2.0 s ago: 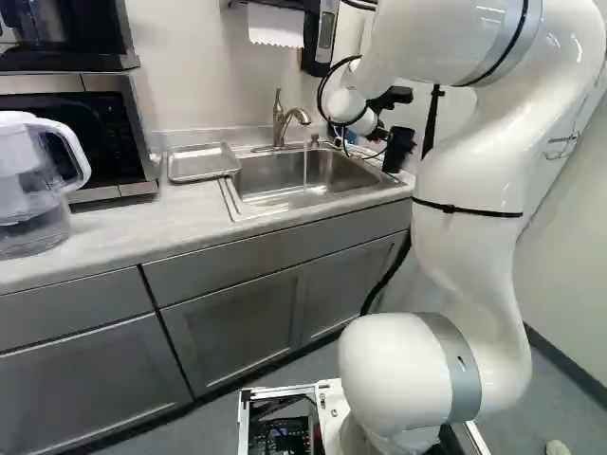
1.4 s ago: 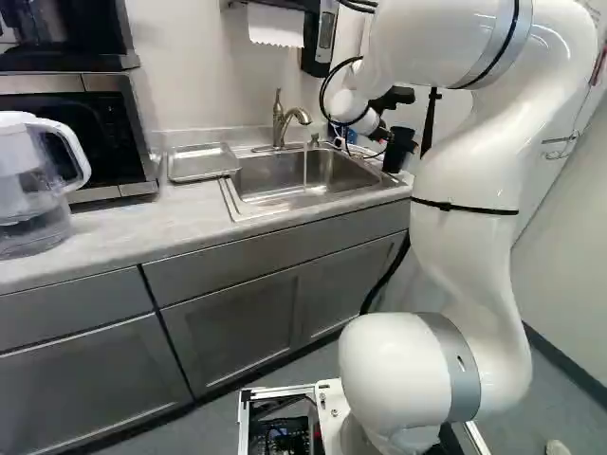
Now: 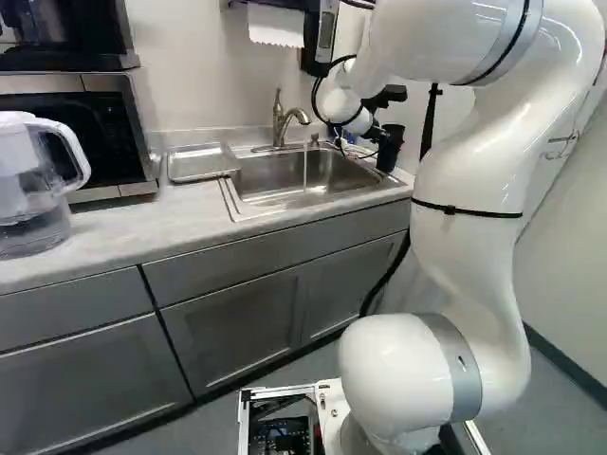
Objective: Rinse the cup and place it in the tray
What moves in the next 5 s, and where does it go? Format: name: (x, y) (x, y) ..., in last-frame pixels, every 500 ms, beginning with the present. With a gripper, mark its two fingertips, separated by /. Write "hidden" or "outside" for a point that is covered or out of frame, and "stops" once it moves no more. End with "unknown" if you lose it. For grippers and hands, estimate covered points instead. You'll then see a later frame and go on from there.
dark cup: (390, 148) (387, 141) (380, 135) (369, 137) (361, 138) (354, 138) (350, 138) (348, 138) (349, 132) (346, 131) (342, 132)
black robot gripper: (399, 143)/(383, 137) (397, 137)/(380, 132) (392, 131)/(374, 125) (381, 135)/(362, 128) (373, 134)/(354, 128) (365, 133)/(345, 128) (362, 132)/(340, 128) (361, 131)/(339, 127) (363, 125)/(339, 122) (361, 124)/(336, 120) (357, 124)/(333, 120)

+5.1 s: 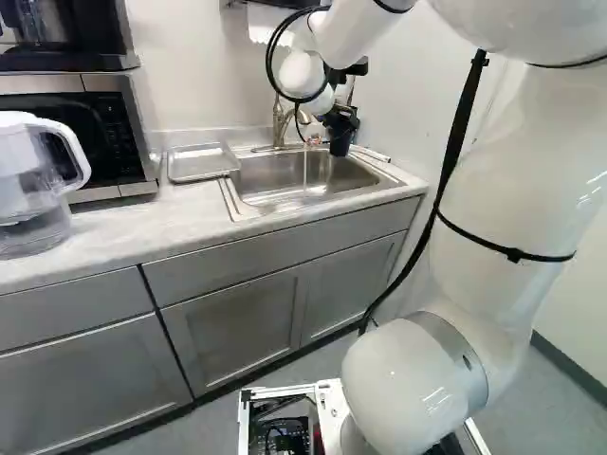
dark cup: (341, 132) (338, 132) (337, 133) (332, 134) (328, 136) (323, 136) (318, 135) (311, 134) (303, 134) (292, 135) (287, 134)
black robot gripper: (357, 124)/(332, 120) (353, 124)/(327, 121) (352, 125)/(326, 122) (348, 127)/(322, 124) (343, 128)/(317, 125) (338, 128)/(310, 125) (333, 127)/(305, 124) (326, 127)/(299, 124) (319, 126)/(290, 123) (307, 126)/(278, 124) (303, 126)/(273, 123)

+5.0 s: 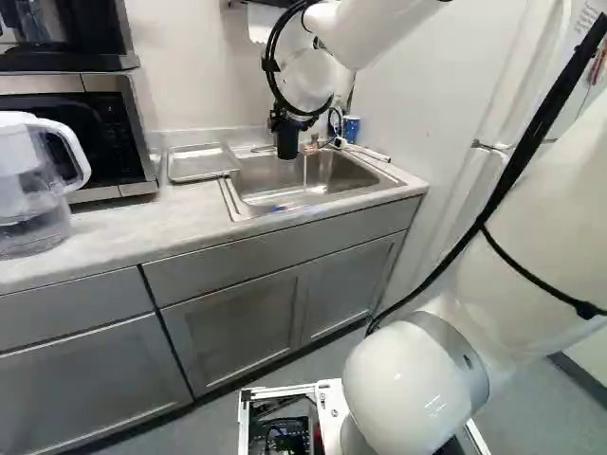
dark cup: (287, 134) (285, 132) (282, 129) (278, 127) (276, 125) (274, 123) (273, 121) (271, 120) (268, 120) (271, 123) (278, 132)
black robot gripper: (303, 126)/(273, 123) (300, 124)/(270, 121) (296, 121)/(267, 118) (293, 119)/(265, 115) (290, 118)/(264, 112) (288, 118)/(263, 109) (287, 116)/(262, 106) (285, 114)/(259, 105) (283, 113)/(256, 106) (285, 116)/(258, 111) (291, 125)/(264, 121)

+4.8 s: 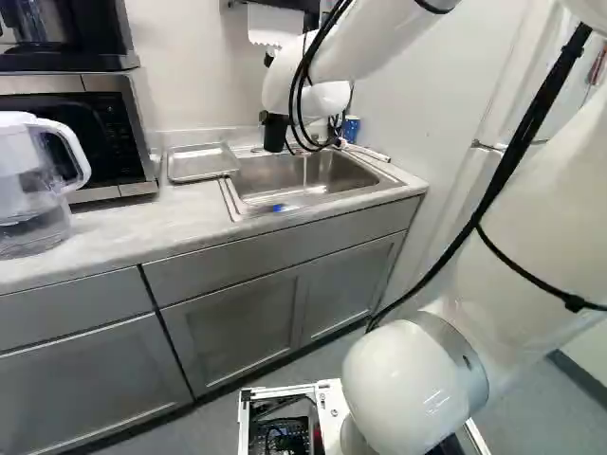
dark cup: (276, 129) (280, 137) (285, 144) (291, 151) (296, 157) (301, 156) stops
black robot gripper: (289, 121)/(263, 118) (293, 130)/(267, 126) (298, 136)/(273, 133) (304, 143)/(279, 140) (309, 150)/(285, 147) (314, 148)/(289, 146) stops

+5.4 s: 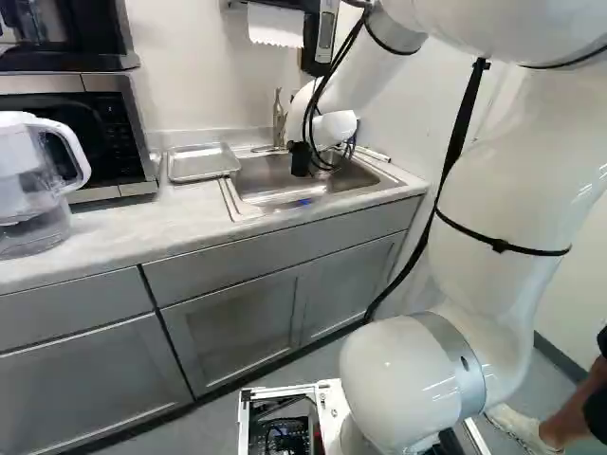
dark cup: (301, 155) (301, 155) (301, 155) (301, 155) (301, 155) (301, 155) (301, 155) (297, 156) (290, 156) (277, 156) (265, 148)
black robot gripper: (314, 148)/(289, 145) (314, 148)/(289, 145) (314, 148)/(289, 145) (314, 148)/(289, 145) (314, 148)/(289, 145) (314, 148)/(289, 145) (314, 148)/(289, 145) (310, 148)/(285, 145) (303, 149)/(278, 146) (290, 148)/(264, 146) (278, 139)/(251, 137)

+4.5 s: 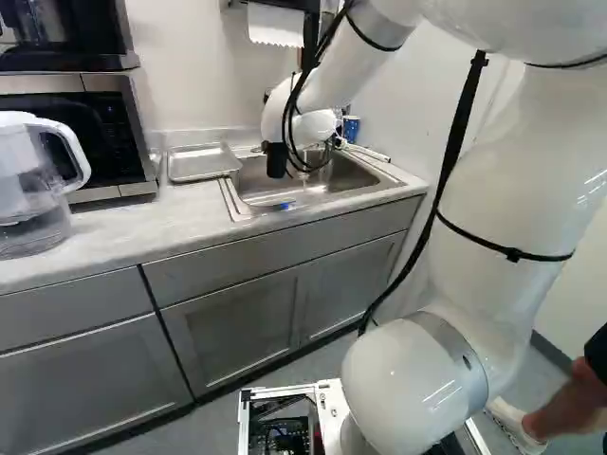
dark cup: (277, 156) (265, 148) (262, 140) (260, 132) (259, 128) (258, 126) (256, 125) (253, 124) (251, 123) stops
black robot gripper: (290, 148)/(264, 146) (278, 139)/(251, 137) (276, 131)/(249, 128) (273, 123)/(246, 119) (272, 120)/(245, 115) (272, 120)/(246, 111) (270, 123)/(247, 109) (267, 126)/(249, 108) (263, 129)/(251, 106) (258, 130)/(252, 105) (255, 132)/(254, 105)

